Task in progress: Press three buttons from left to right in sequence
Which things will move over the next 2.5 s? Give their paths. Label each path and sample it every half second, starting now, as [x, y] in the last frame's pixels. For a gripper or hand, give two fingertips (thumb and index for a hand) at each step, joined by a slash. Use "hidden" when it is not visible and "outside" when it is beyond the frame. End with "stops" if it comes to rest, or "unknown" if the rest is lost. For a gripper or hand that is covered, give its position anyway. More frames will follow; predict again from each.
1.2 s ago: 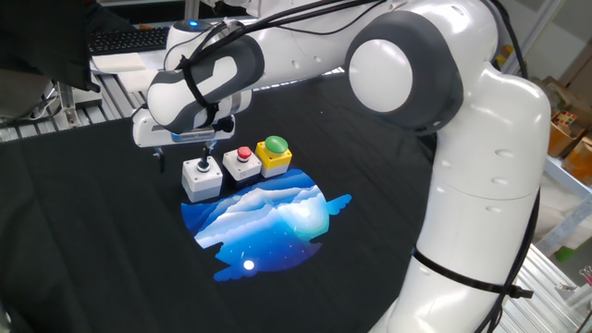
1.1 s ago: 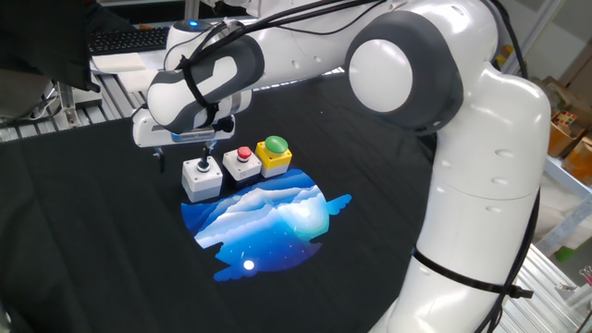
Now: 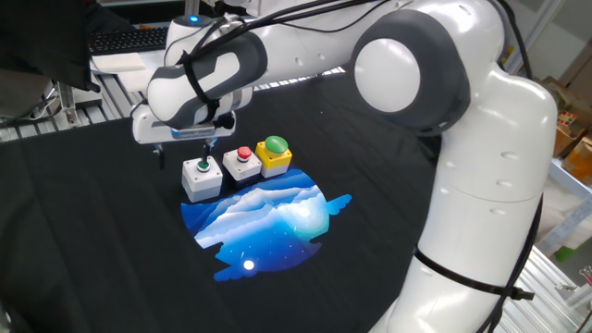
robot gripper: [162, 169]/[204, 163] [165, 161]/[208, 155] [168, 151]/[212, 145] [172, 144]/[216, 138] [177, 137]/[220, 131] [184, 131]/[227, 124]
human hand: outside outside outside outside [105, 23]/[118, 20] [134, 35]/[151, 37]

